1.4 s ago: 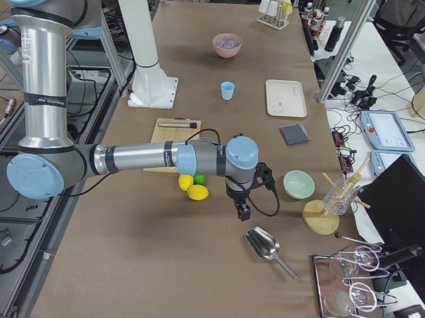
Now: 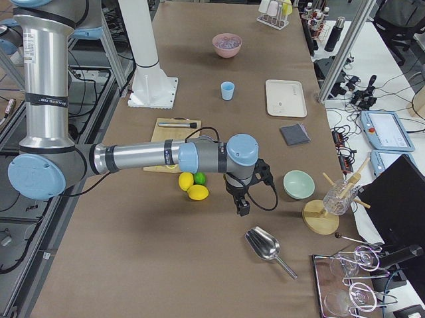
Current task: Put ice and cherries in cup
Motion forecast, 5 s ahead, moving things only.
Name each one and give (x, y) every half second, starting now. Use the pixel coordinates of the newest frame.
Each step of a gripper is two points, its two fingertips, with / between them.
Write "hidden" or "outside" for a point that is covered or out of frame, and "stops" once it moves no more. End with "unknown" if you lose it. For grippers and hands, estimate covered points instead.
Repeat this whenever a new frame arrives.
robot's left gripper: outside outside outside outside outside outside/(226, 4) (230, 6)/(225, 10) (233, 16)/(227, 20) (234, 31)/(227, 36) (232, 41)/(225, 45) (232, 42)/(225, 47)
robot's right gripper: (230, 191)/(240, 212) (229, 190)/(239, 211) (224, 189)/(234, 210) (223, 188)/(233, 209) (221, 186)/(231, 207) stops

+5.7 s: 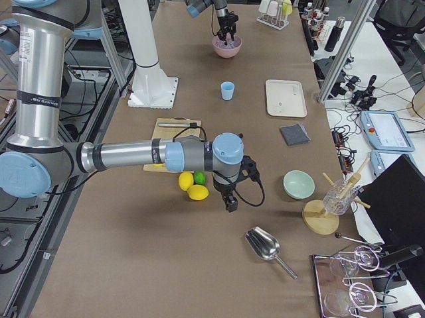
clear ice cube: (228, 45) (228, 45) (228, 45) (228, 45) (228, 45) (228, 48) (228, 51) (228, 66) (229, 80) hidden hidden
robot's left gripper: (232, 45)/(225, 49) (231, 46)/(225, 50) (230, 47)/(225, 50) (229, 48)/(225, 51) (228, 48)/(225, 49) (229, 42)/(227, 43) (229, 52)/(227, 54) (230, 71)/(229, 73) (230, 81)/(228, 83) (227, 83)/(225, 87) (228, 76)/(223, 83)
robot's right gripper: (218, 188)/(228, 209) (217, 189)/(227, 209) (217, 189)/(227, 209) (217, 189)/(226, 209) (216, 188)/(226, 209) (216, 186)/(226, 207) (217, 185)/(227, 206) (216, 186)/(226, 206) (214, 186)/(224, 207) (212, 185)/(221, 206) (209, 184)/(219, 205)

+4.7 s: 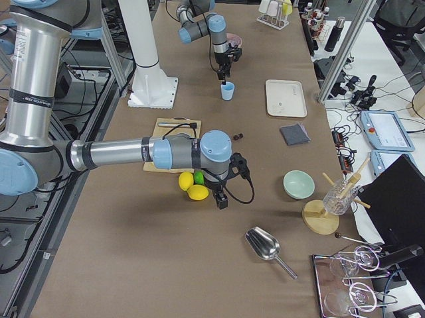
robot's left gripper: (228, 81)/(225, 87) (227, 69)/(222, 76) (222, 54)/(217, 60) (219, 45)/(216, 51) (219, 41)/(216, 47) (220, 37)/(217, 43) (219, 40)/(216, 45) stops

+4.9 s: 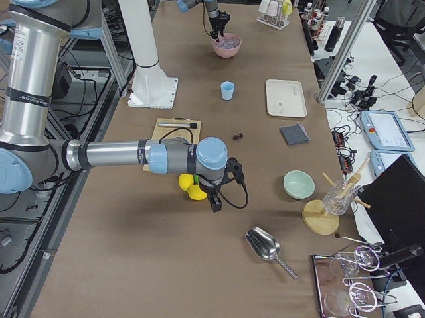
clear ice cube: (221, 41) (221, 41) (221, 41) (221, 41) (222, 42) (223, 43) (225, 54) (226, 70) hidden hidden hidden
robot's left gripper: (222, 40)/(217, 45) (223, 40)/(218, 45) (222, 41)/(219, 45) (221, 42)/(219, 44) (221, 39)/(219, 41) (222, 41)/(220, 43) (226, 54)/(224, 57) (228, 76)/(227, 78) (227, 83)/(227, 86) (228, 82)/(226, 87) (227, 68)/(225, 75)

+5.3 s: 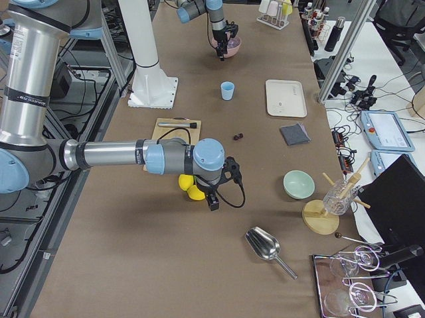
clear ice cube: (230, 44) (230, 44) (230, 44) (230, 44) (230, 44) (230, 44) (230, 44) (230, 44) (231, 45) (232, 45) (232, 54)
robot's left gripper: (225, 56)/(222, 62) (218, 42)/(217, 47) (218, 43)/(219, 47) (224, 38)/(225, 42) (228, 39)/(229, 43) (229, 41)/(230, 44) (228, 43)/(229, 47) (229, 45)/(229, 47) (229, 45)/(230, 46) (229, 43)/(229, 44) (229, 56)/(230, 58)
robot's right gripper: (203, 184)/(211, 206) (203, 184)/(211, 206) (204, 183)/(212, 204) (204, 182)/(212, 203) (204, 182)/(212, 203) (204, 182)/(212, 203) (204, 182)/(212, 203) (203, 183)/(211, 204) (203, 183)/(211, 204) (204, 182)/(212, 203) (215, 170)/(223, 191)

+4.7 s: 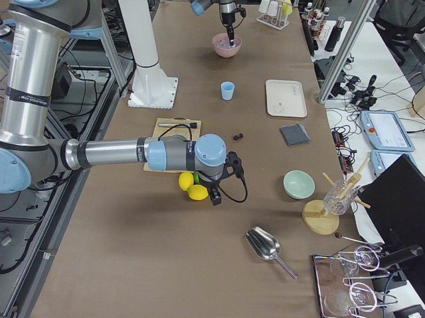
pair of dark cherries: (238, 136) hidden hidden hidden (238, 136) (238, 136) (238, 135) (239, 133) (239, 130) (239, 127) (235, 110)
clear ice cube: (232, 46) (232, 62) (232, 73) hidden hidden hidden hidden hidden hidden hidden hidden
robot's left gripper: (230, 49)/(231, 50) (229, 64)/(230, 66) (230, 79)/(231, 80) (229, 81)/(231, 85) (226, 73)/(230, 78) (225, 70)/(228, 76) (224, 71)/(228, 76) (224, 71)/(228, 76) (225, 71)/(229, 76) (224, 63)/(227, 68) (229, 48)/(230, 54)
robot's right gripper: (206, 178)/(214, 199) (224, 159)/(232, 179) (235, 137)/(242, 156) (236, 117)/(242, 133) (234, 122)/(240, 135) (234, 129)/(238, 140) (236, 130)/(238, 141) (235, 132)/(235, 135) (237, 131)/(237, 131) (240, 108)/(240, 108) (234, 81)/(234, 81)

